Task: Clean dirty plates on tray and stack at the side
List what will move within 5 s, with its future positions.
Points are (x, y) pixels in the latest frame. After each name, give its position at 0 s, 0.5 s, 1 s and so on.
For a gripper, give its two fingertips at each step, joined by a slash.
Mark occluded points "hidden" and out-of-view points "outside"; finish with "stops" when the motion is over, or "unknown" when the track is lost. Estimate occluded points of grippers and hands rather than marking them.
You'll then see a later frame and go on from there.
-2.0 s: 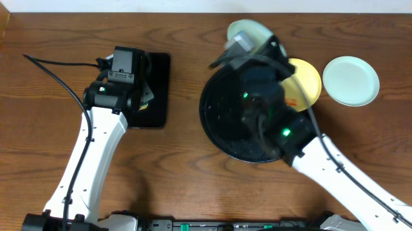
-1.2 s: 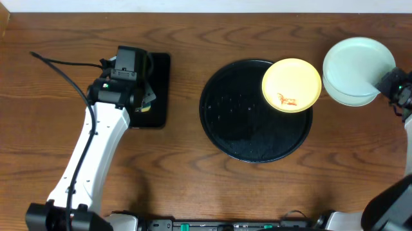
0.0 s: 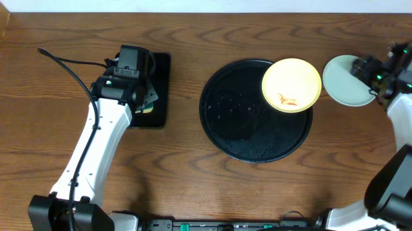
yellow plate: (292, 85) (292, 85) (291, 86) (282, 82) (261, 93) (248, 104) (248, 106) (246, 105) (239, 104) (232, 103) (229, 103)
green and yellow sponge: (143, 96) (144, 96) (144, 96) (145, 96) (150, 96) (153, 96) (157, 96) (169, 95) (190, 95) (210, 94) (222, 93)
robot's left gripper: (142, 86)/(143, 86) (143, 87)/(145, 86) (143, 87)/(145, 86) (143, 87)/(145, 86) (147, 86)/(148, 86) (154, 87)/(156, 86) (160, 87)/(161, 87) (164, 88)/(166, 87) (187, 94)/(189, 93) (220, 94)/(221, 94) (222, 89)/(224, 88)
robot's right gripper: (355, 62)/(373, 75) (302, 65)/(325, 61) (307, 72)/(323, 68) (313, 75)/(313, 75) (292, 82)/(292, 82) (265, 105)/(279, 108) (263, 94)/(279, 90) (272, 101)/(274, 100) (270, 106)/(270, 106) (258, 107)/(258, 107) (255, 108)/(255, 108)

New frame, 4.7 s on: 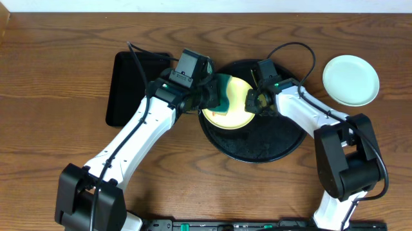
green and yellow sponge: (219, 94) (223, 92) (224, 96) (224, 103) (222, 97) (225, 97) (228, 95) (230, 91) (232, 86) (228, 84) (223, 82)
robot's left gripper: (225, 90)/(227, 90) (226, 88)/(227, 88) (232, 94)/(234, 93) (223, 102)/(224, 102) (219, 88)/(221, 88) (238, 87)/(239, 86) (222, 97)/(223, 97) (214, 87)/(215, 87) (239, 82)/(240, 82) (228, 92)/(230, 91) (211, 91)/(213, 91)

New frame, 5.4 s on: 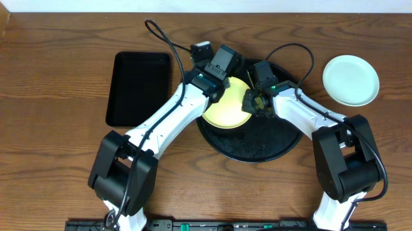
green and yellow sponge: (219, 80) (224, 92) (227, 97) (229, 97) (231, 98) (228, 97) (221, 96) (218, 97) (221, 100) (216, 107) hidden
robot's left gripper: (217, 69)/(218, 68) (232, 89)/(233, 88) (220, 100)/(222, 99) (207, 95)/(208, 94) (226, 88)/(227, 87) (221, 98)/(223, 97) (220, 97)/(221, 97) (223, 93)/(224, 92) (230, 98)/(231, 97) (216, 105)/(218, 105) (184, 81)/(185, 81)

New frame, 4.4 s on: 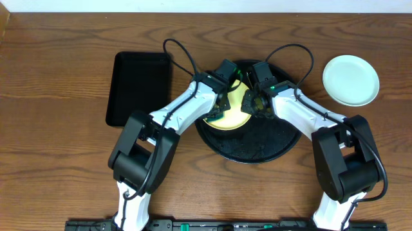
yellow plate: (226, 104) (224, 103) (235, 85) (243, 65) (254, 57) (297, 66) (351, 71) (353, 76) (351, 80) stops
green and yellow sponge: (216, 107) hidden (138, 87) (126, 90) (125, 91) (126, 93) (126, 94) (126, 94) (128, 92) (133, 90) (139, 99)
robot's left gripper: (218, 104)/(220, 104) (195, 89)/(196, 88) (143, 75)/(144, 74) (120, 81)/(122, 80) (121, 82)/(122, 81) (122, 84)/(123, 83) (122, 84)/(123, 83) (122, 83)/(124, 82) (123, 83)/(124, 82) (128, 80)/(135, 75) (124, 80)/(138, 71)
robot's right gripper: (252, 109)/(252, 109) (252, 110)/(252, 110) (263, 86)/(263, 86) (271, 50)/(271, 50) (266, 36)/(266, 36) (349, 59)/(349, 59) (378, 87)/(378, 87) (381, 92)/(381, 92) (363, 81)/(377, 97) (353, 72)/(371, 89) (326, 85)/(352, 98)

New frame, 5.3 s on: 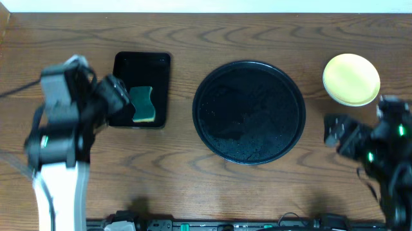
robot's left gripper: (104, 84)/(126, 71) (95, 110)/(122, 97) stops
robot's right gripper: (327, 115)/(356, 127) (331, 153)/(367, 163) (328, 160)/(363, 170) (326, 163)/(362, 174) (326, 167)/(361, 178) (323, 171)/(359, 179) (329, 162)/(368, 165) (308, 136)/(343, 133) (299, 131)/(331, 126) (297, 134)/(331, 131) (303, 133)/(338, 131)

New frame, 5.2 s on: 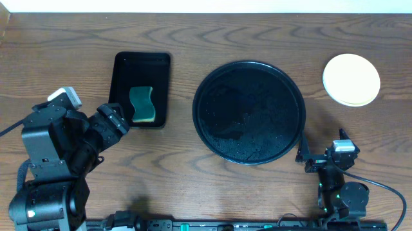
robot's left gripper: (95, 110)/(123, 96) (95, 110)/(123, 96) (104, 118)/(135, 110) (124, 113)/(154, 117) (127, 122)/(156, 126) (117, 126)/(146, 128) stops

